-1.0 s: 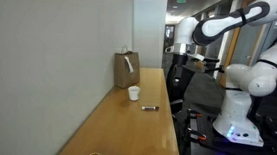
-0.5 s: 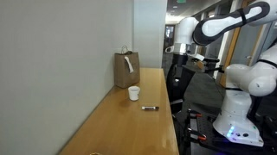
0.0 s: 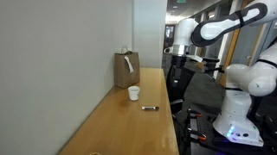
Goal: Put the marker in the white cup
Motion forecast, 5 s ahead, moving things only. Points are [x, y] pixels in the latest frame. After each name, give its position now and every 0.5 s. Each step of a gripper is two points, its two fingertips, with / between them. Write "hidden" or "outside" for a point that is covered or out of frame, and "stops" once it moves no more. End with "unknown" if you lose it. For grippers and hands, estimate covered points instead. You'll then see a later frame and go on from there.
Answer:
black and white marker: [150, 108] [150, 108] [150, 108] [150, 108] [149, 106] [148, 105] [146, 99] [144, 89] [144, 82] [141, 81] [138, 82]
gripper: [172, 82]/[174, 86] [163, 88]/[166, 94] [152, 95]/[155, 101] [149, 104]/[151, 108] [146, 106]/[147, 110] [143, 107]/[144, 109] [138, 100]/[138, 101] [137, 88]/[138, 89] [141, 79]/[143, 80] [139, 77]/[141, 78] [135, 80]/[137, 80]

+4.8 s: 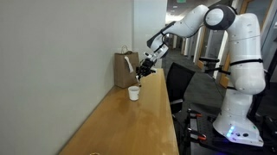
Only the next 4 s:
black and white marker: [138, 81] [136, 82] [135, 85] [135, 90] [134, 94] stops
gripper: [136, 78]/[138, 79] [134, 80]/[136, 80] [134, 82]/[137, 82] [131, 84]/[137, 85] [127, 79]/[138, 81] [121, 77]/[131, 78] [117, 81]/[126, 82] [119, 81]/[125, 84] [127, 76]/[129, 81]

